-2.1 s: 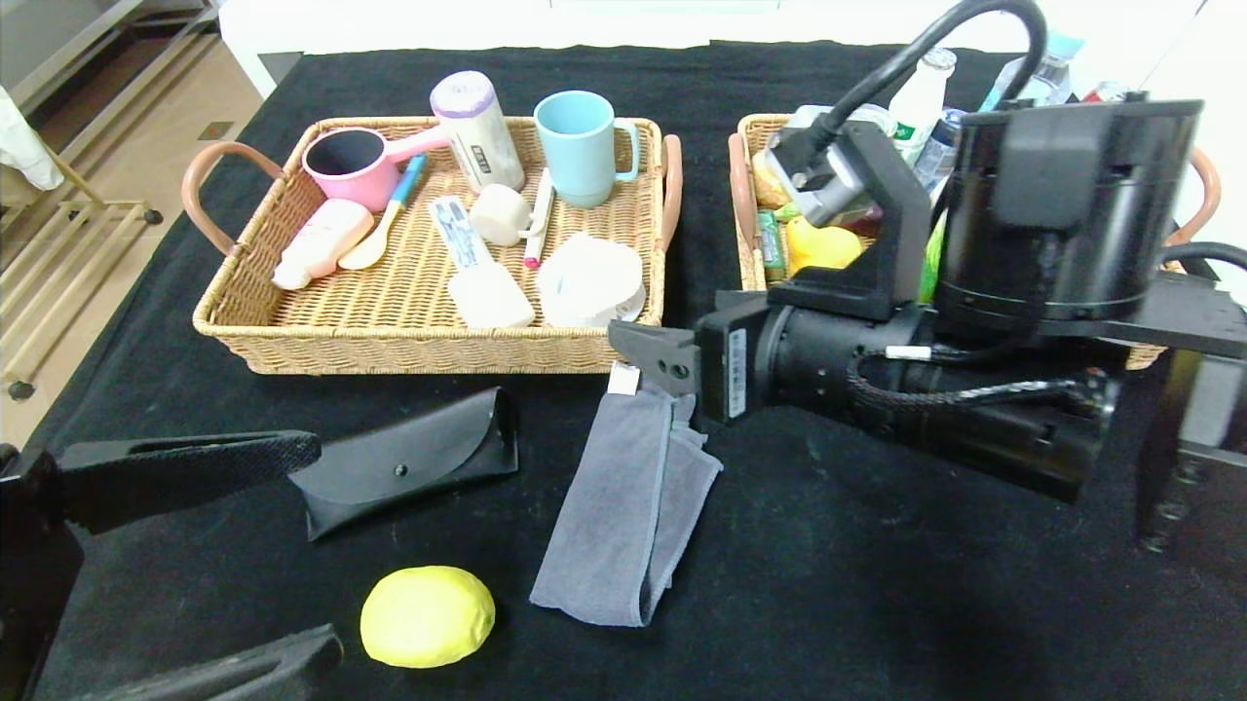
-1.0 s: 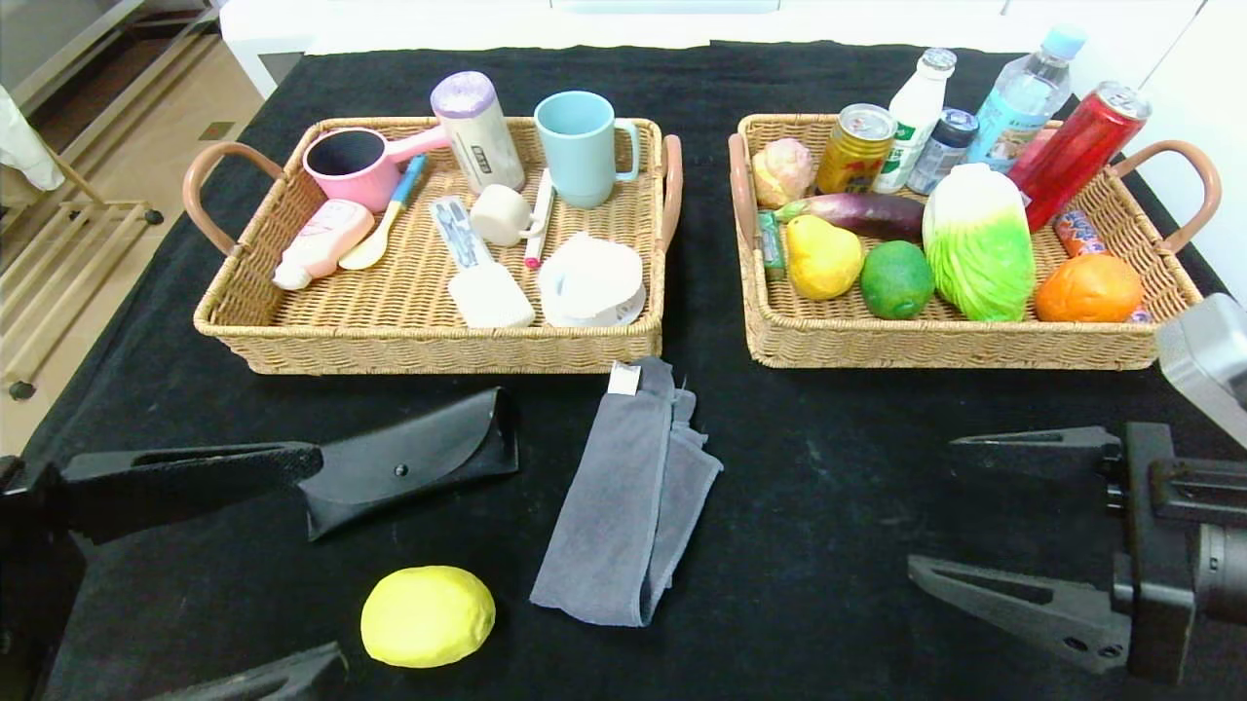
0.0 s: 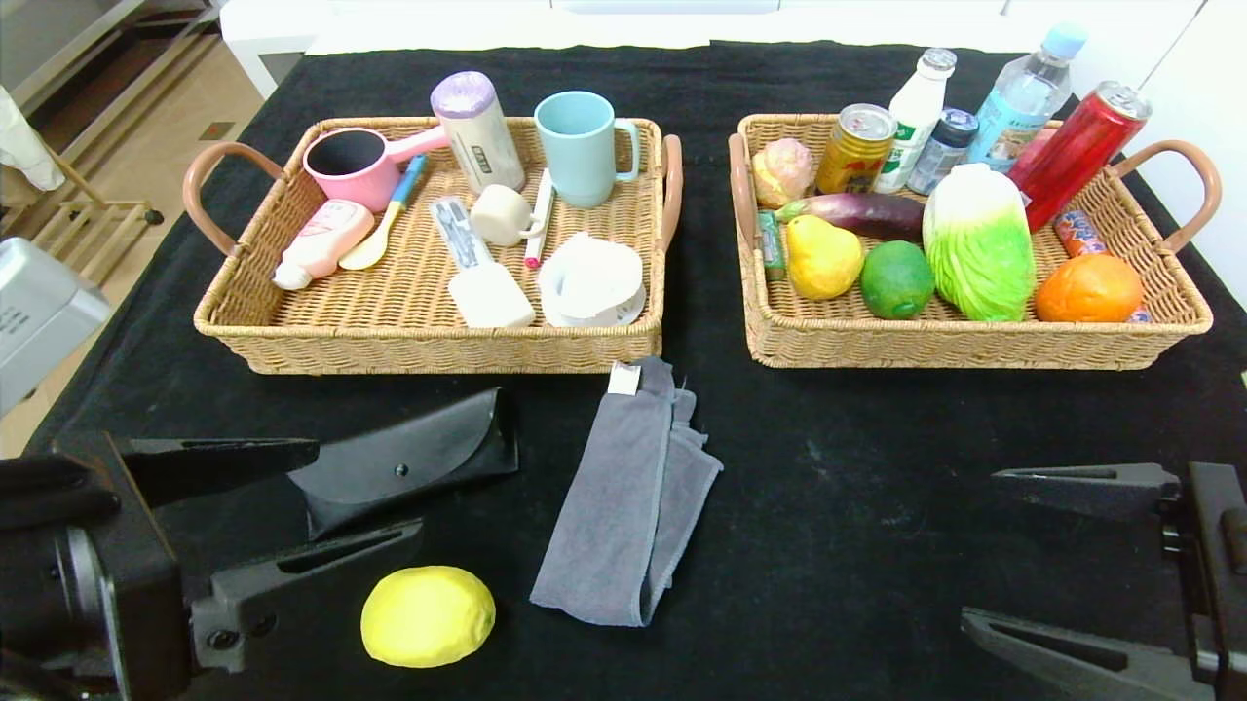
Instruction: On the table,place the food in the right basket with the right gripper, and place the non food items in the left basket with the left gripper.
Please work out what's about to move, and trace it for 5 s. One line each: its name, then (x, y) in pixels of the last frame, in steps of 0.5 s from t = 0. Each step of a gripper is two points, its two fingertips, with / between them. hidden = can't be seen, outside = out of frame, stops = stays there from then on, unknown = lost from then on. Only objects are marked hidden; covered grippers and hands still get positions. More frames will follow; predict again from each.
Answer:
left gripper: (318, 450)/(423, 528) (376, 443)/(473, 497) (462, 440)/(566, 478) (514, 449)/(628, 482) (532, 463)/(656, 498) (550, 478)/(684, 513) (561, 490)/(676, 520) (589, 500)/(651, 517) (608, 505)/(635, 513) (605, 499)/(632, 507) (602, 493)/(629, 500)
right gripper: (992, 475)/(961, 617) (1015, 462)/(984, 603) (1038, 453)/(1009, 595) (1048, 449)/(1021, 593) (1051, 446)/(1024, 592) (1054, 444)/(1027, 590) (1048, 450)/(1020, 592) (1044, 454)/(1016, 597) stops

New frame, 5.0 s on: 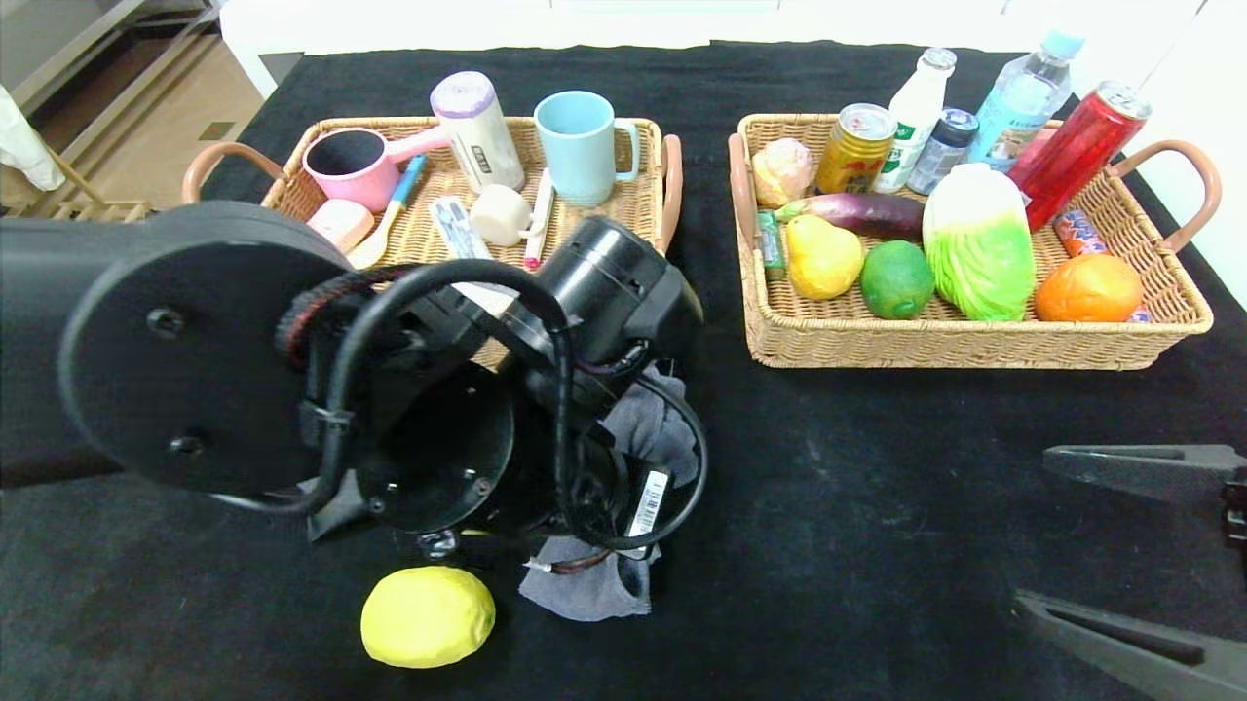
grey folded towel: (608, 495) (561, 442) (515, 372) (477, 263) (445, 194) (444, 181) (450, 185) (484, 239) (491, 253) stops
left gripper: (602, 493)/(629, 500) (560, 439)/(584, 446) (514, 362)/(537, 370) (472, 247)/(495, 253) (442, 172)/(464, 176) (446, 160)/(469, 164) (448, 167)/(476, 171) (410, 189)/(485, 190) (399, 204)/(501, 201) (391, 273)/(494, 283) (378, 409)/(491, 422)
right gripper: (1042, 456)/(1011, 600) (1031, 460)/(1001, 603) (1020, 464)/(989, 606) (1016, 465)/(984, 608) (1017, 465)/(986, 608) (1022, 462)/(991, 604) (1027, 460)/(993, 599) (1029, 460)/(994, 598) (1025, 461)/(992, 602) stops

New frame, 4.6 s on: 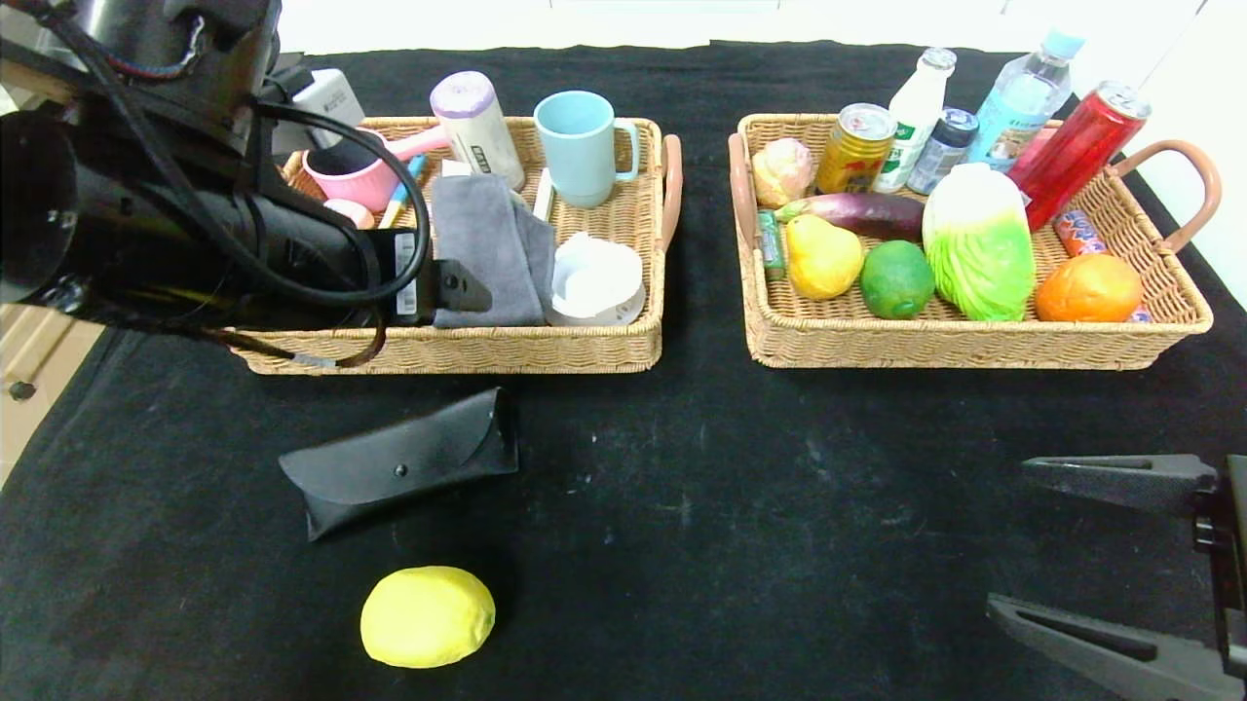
yellow lemon: (427, 615) (427, 615) (427, 615) (427, 615) (427, 615) (427, 615) (427, 615) (429, 614) (431, 613) (434, 610) (451, 584)
left gripper: (390, 286)/(493, 300) (375, 440)/(490, 453) (364, 553)/(486, 569) (366, 592)/(497, 612) (363, 600)/(507, 624) (359, 602)/(514, 625) (357, 602)/(516, 628) (361, 602)/(509, 628) (366, 602)/(501, 626) (372, 600)/(495, 624) (391, 581)/(519, 604)
right gripper: (1021, 465)/(988, 604) (1018, 467)/(985, 607) (1012, 473)/(978, 613) stops

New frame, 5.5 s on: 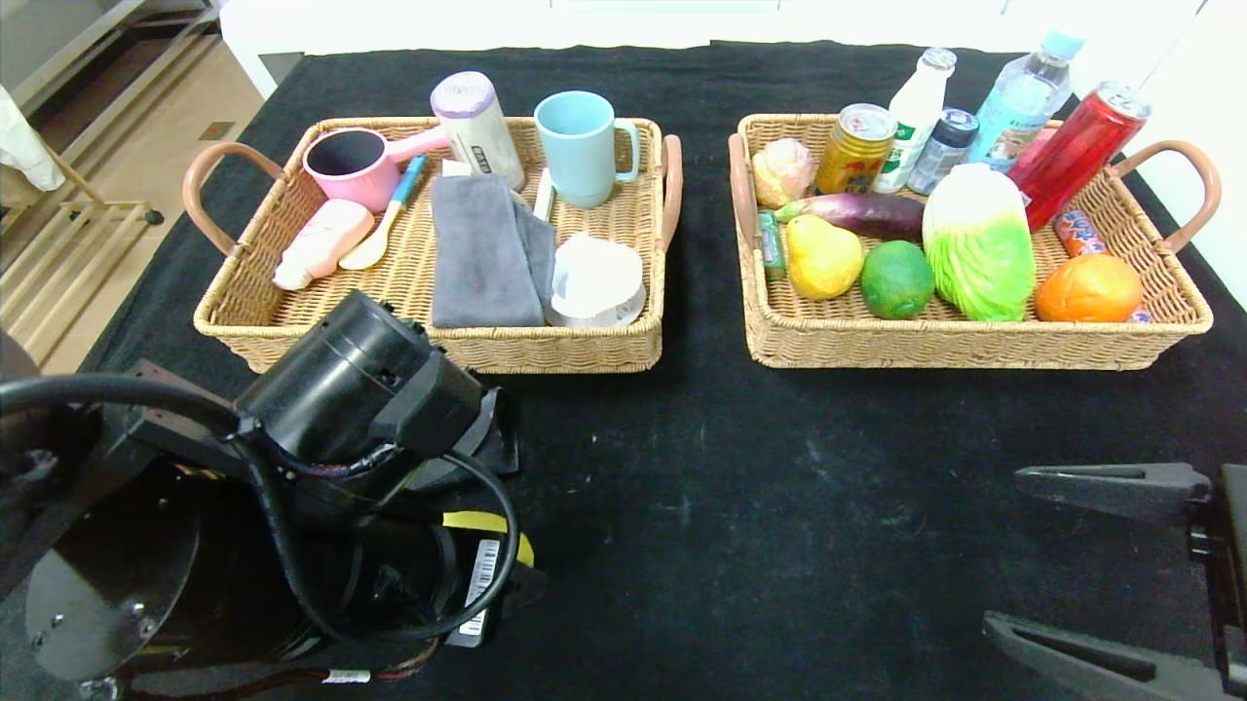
yellow lemon: (468, 561) (592, 488) (735, 479) hidden hidden hidden hidden hidden hidden hidden (807, 498)
left gripper: (409, 563)/(542, 586) (534, 494)/(655, 513) (672, 479)/(799, 498) (728, 480)/(847, 501) (749, 487)/(864, 509) (753, 495)/(865, 518) (753, 498)/(869, 523) (736, 496)/(882, 529) (705, 515)/(865, 562) (656, 543)/(817, 607) (440, 538)/(592, 611)
right gripper: (1013, 473)/(984, 619) (1090, 430)/(1057, 566) (1161, 399)/(1122, 534) (1183, 380)/(1140, 504) (1181, 379)/(1135, 499) (1168, 386)/(1120, 505) (1161, 392)/(1114, 512) (1166, 393)/(1118, 517) (1202, 394)/(1162, 529) (1245, 395)/(1218, 543) (1227, 393)/(1193, 540)

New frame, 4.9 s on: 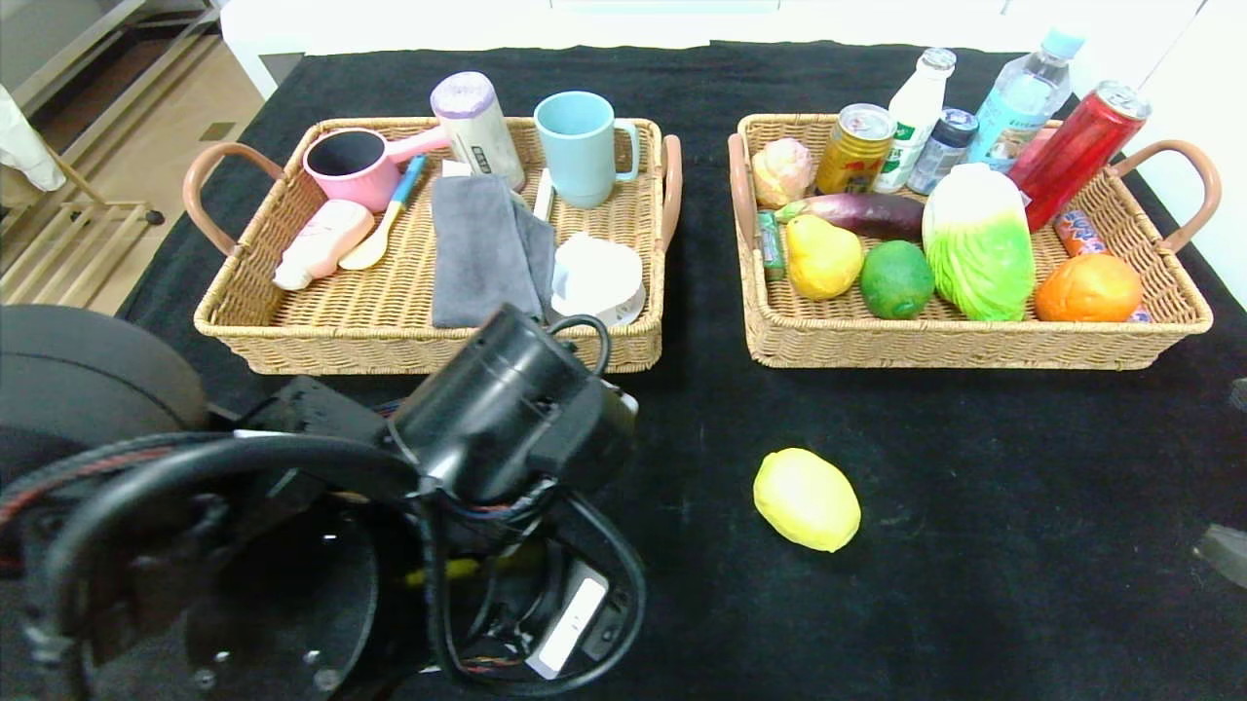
left gripper: (452, 545)/(606, 619) (361, 494)/(502, 559) (343, 442)/(463, 503) (342, 428)/(456, 488) (346, 427)/(457, 486) (350, 427)/(459, 485) (357, 432)/(461, 490) (365, 439)/(462, 497) (370, 444)/(454, 495) (375, 449)/(447, 492) (379, 455)/(451, 498)
right gripper: (1231, 391)/(1196, 539) (1202, 401)/(1169, 543) (1193, 406)/(1156, 549) (1186, 410)/(1149, 554) (1179, 414)/(1143, 558) (1172, 418)/(1137, 562) (1169, 421)/(1134, 567) (1166, 424)/(1132, 573) stops

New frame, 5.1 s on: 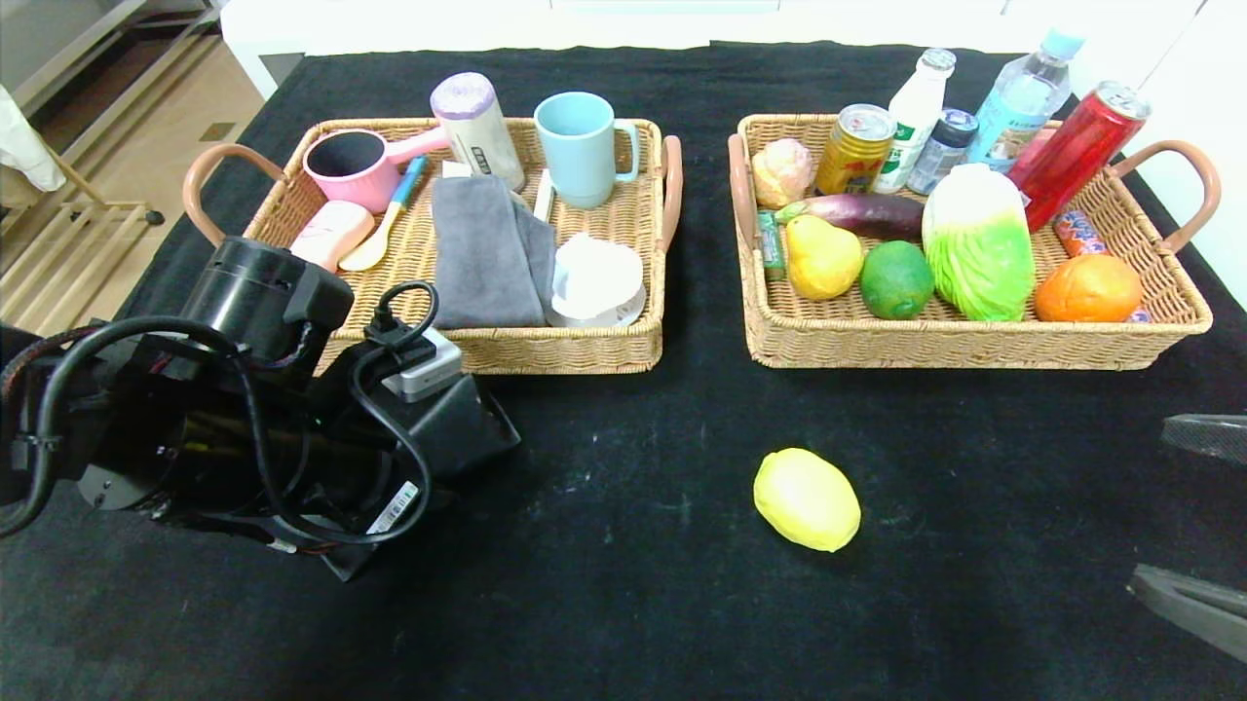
black glasses case: (407, 469) (398, 469) (387, 390) (376, 306) (373, 250) (379, 218) (385, 193) (398, 212) (410, 230) (415, 243) (411, 247)
left gripper: (380, 456)/(452, 498) (373, 457)/(448, 498) (365, 384)/(443, 419) (356, 305)/(437, 334) (356, 251)/(436, 274) (361, 219)/(438, 237) (368, 192)/(442, 206) (380, 202)/(454, 218) (391, 213)/(467, 229) (391, 221)/(474, 239) (380, 226)/(475, 243)
right gripper: (1163, 426)/(1128, 576) (1158, 430)/(1125, 580) (1151, 431)/(1117, 580) (1145, 432)/(1110, 579) (1141, 433)/(1107, 580) (1141, 435)/(1108, 583) (1140, 436)/(1109, 586) (1142, 435)/(1111, 585) (1144, 435)/(1113, 585) (1141, 437)/(1111, 588) (1134, 442)/(1105, 594)

